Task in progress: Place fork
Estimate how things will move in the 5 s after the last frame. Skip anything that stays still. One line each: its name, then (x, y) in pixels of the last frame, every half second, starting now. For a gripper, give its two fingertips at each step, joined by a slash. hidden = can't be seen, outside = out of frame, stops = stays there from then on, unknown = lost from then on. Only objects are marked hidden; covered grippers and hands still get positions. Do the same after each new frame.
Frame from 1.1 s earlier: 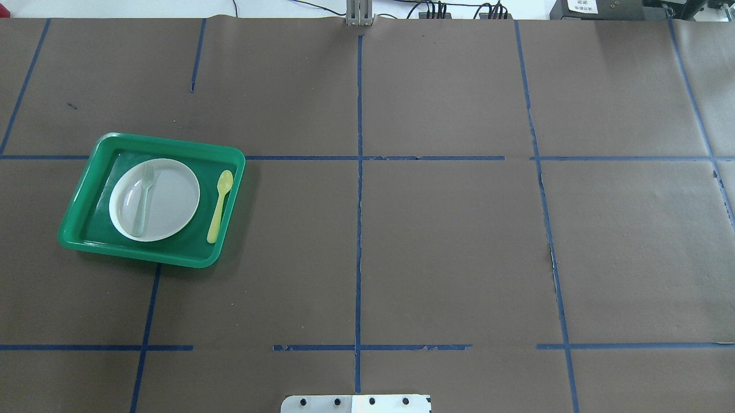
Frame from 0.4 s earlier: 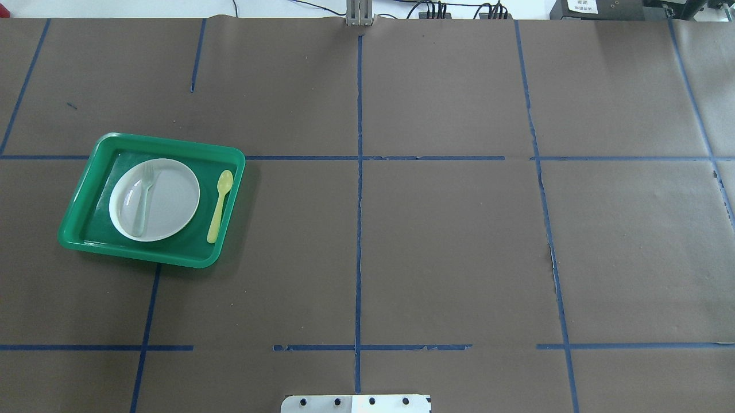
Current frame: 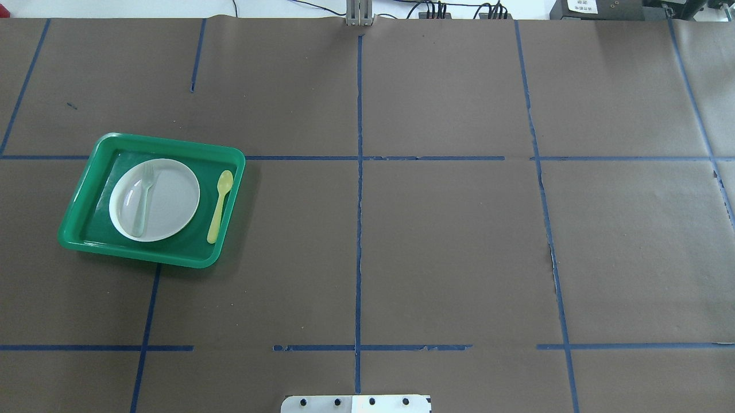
robot's left gripper: outside outside/(38, 144) (66, 165)/(108, 170) (104, 187)/(144, 190) (118, 203)/(155, 205) (125, 209)/(152, 210) (124, 212)/(152, 213) (132, 213)/(150, 214) stops

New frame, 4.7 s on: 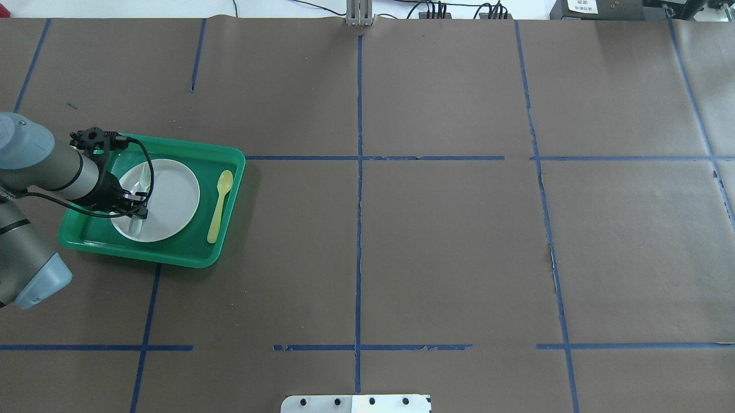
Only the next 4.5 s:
pale green plastic fork: (140, 198) (135, 188) (118, 186) (99, 186) (101, 190) (104, 194) stops
robot's left gripper: (136, 214)/(145, 215) (133, 206)/(142, 206) (103, 193)/(112, 194) (91, 200)/(100, 201) (84, 200)/(106, 203) (61, 185)/(102, 189) outside outside outside outside

